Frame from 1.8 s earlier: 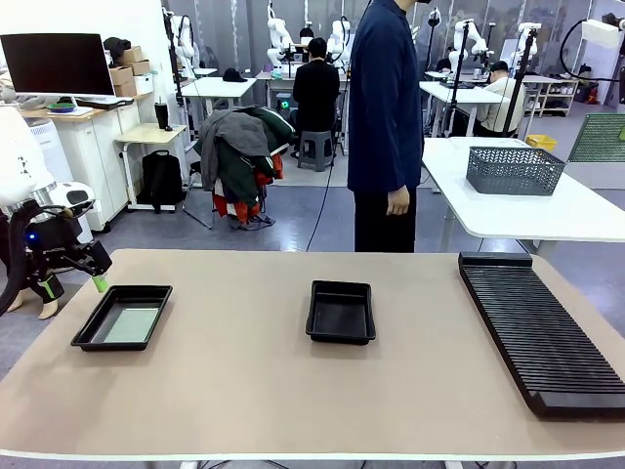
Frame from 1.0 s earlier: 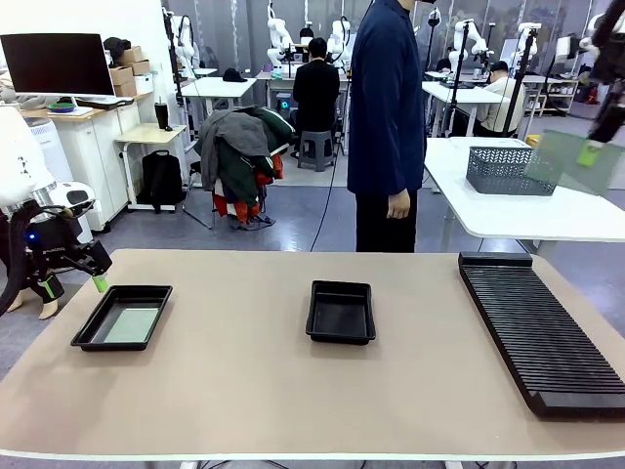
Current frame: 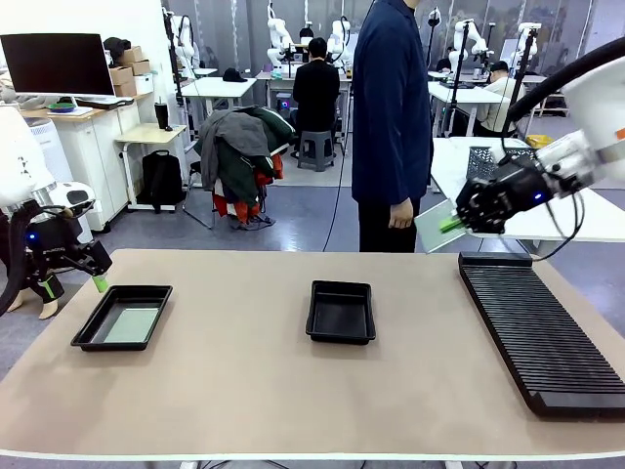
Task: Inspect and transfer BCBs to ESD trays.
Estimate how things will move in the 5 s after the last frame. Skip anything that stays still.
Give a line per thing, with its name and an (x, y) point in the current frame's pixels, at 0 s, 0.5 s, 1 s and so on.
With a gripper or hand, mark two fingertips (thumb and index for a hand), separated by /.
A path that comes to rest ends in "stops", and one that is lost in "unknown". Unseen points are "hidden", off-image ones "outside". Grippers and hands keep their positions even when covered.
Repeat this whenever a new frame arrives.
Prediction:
green circuit board: (441, 226) (387, 257) (354, 280) (342, 292) (339, 301) (338, 304) (338, 305) (338, 306) (337, 310) (341, 310) (343, 318)
human hand: (410, 223)/(404, 227) (414, 224)/(408, 229) (417, 223)/(410, 228) (417, 222)/(410, 226) (418, 218)/(412, 222) (413, 214)/(407, 218) stops
robot's right gripper: (440, 230)/(439, 229) (379, 263)/(379, 262) (349, 285)/(349, 284) (340, 296)/(339, 295) (338, 304)/(338, 303) (337, 308)/(336, 307) (337, 308)/(337, 308) (338, 309)/(337, 307) (340, 314)/(332, 305) (351, 312)/(333, 296) (372, 300)/(339, 282)

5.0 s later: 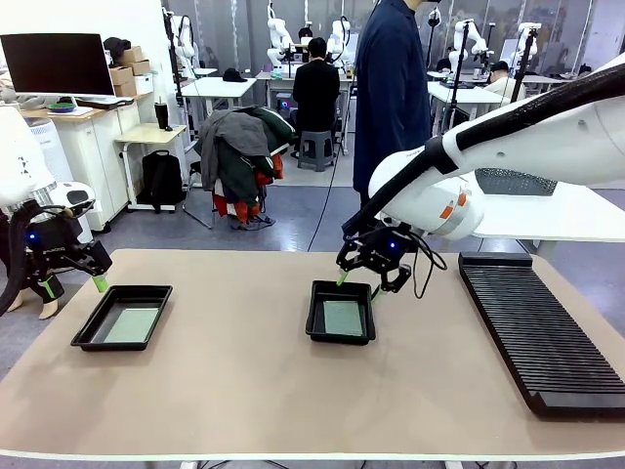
human hand: (413, 213)/(407, 217) (416, 219)/(410, 223) (419, 224)/(412, 228) (420, 226)/(413, 230) (421, 228)/(414, 233) stops
robot's left gripper: (102, 291)/(59, 295) (102, 291)/(59, 295) (102, 291)/(59, 295) (102, 291)/(59, 295) (102, 291)/(59, 295) (102, 291)/(59, 295) (103, 291)/(60, 294) (152, 271)/(110, 273) (229, 254)/(186, 256) (291, 255)/(250, 254) (322, 276)/(282, 273)
robot's right gripper: (372, 300)/(339, 282) (387, 283)/(347, 269) (390, 278)/(348, 266) (390, 278)/(348, 266) (390, 278)/(348, 266) (390, 278)/(348, 266) (390, 278)/(349, 265) (414, 279)/(374, 261) (445, 287)/(409, 264) (439, 287)/(402, 265) (440, 286)/(402, 264)

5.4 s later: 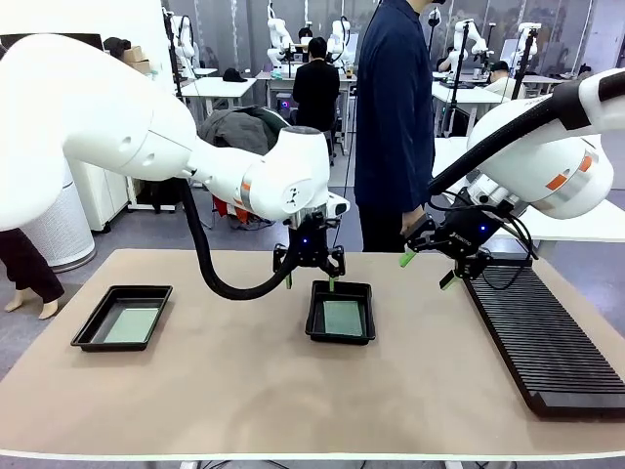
human hand: (419, 229)/(410, 234) (418, 225)/(409, 230) (416, 219)/(409, 224) (417, 217)/(410, 222) (418, 215)/(411, 219) (419, 216)/(412, 221) (420, 218)/(412, 223) (418, 219)/(411, 225) (417, 221)/(410, 226) (419, 222)/(411, 227) (416, 227)/(407, 233)
robot's left gripper: (331, 290)/(292, 287) (330, 301)/(292, 297) (328, 306)/(291, 299) (328, 307)/(292, 300) (325, 309)/(295, 303) (322, 312)/(304, 309) (317, 310)/(312, 309) stops

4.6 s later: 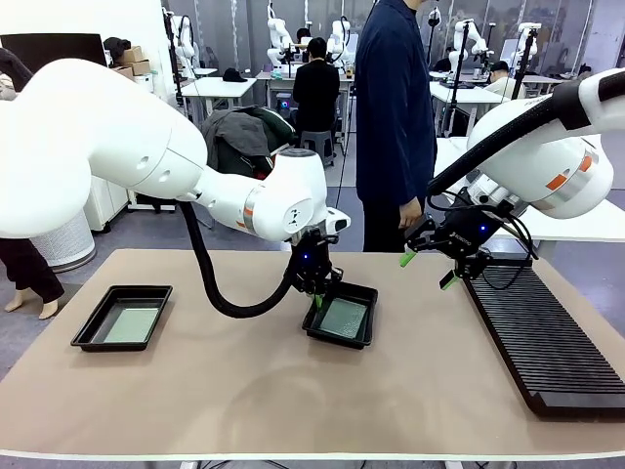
green circuit board: (343, 319) (340, 317) (333, 316) (317, 305) (276, 313) (235, 314) (216, 318) (210, 323) stops
black plastic tray: (341, 313) (335, 312) (328, 311) (313, 299) (273, 306) (232, 307) (213, 311) (207, 317) stops
robot's left gripper: (319, 307)/(317, 306) (313, 307)/(312, 307) (305, 307)/(304, 307) (291, 298)/(290, 298) (254, 303)/(253, 303) (213, 304)/(211, 305) (189, 306)/(188, 306) (186, 312)/(185, 312) (186, 318)/(185, 318) (186, 319)/(185, 319) (194, 317)/(178, 320)

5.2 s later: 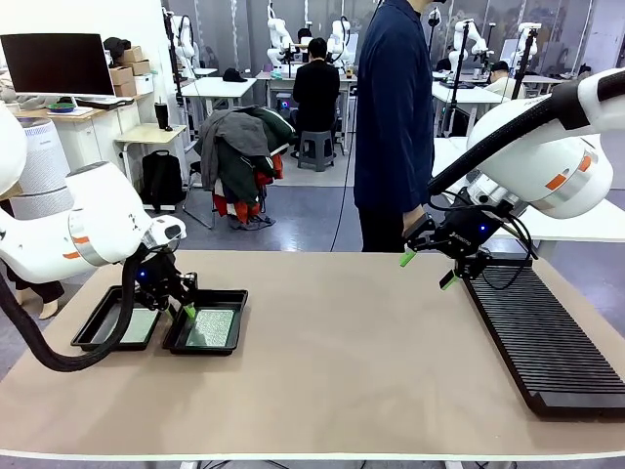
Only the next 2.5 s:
robot's left gripper: (196, 314)/(173, 319) (200, 293)/(161, 298) (187, 276)/(143, 277) (184, 275)/(140, 274) stops

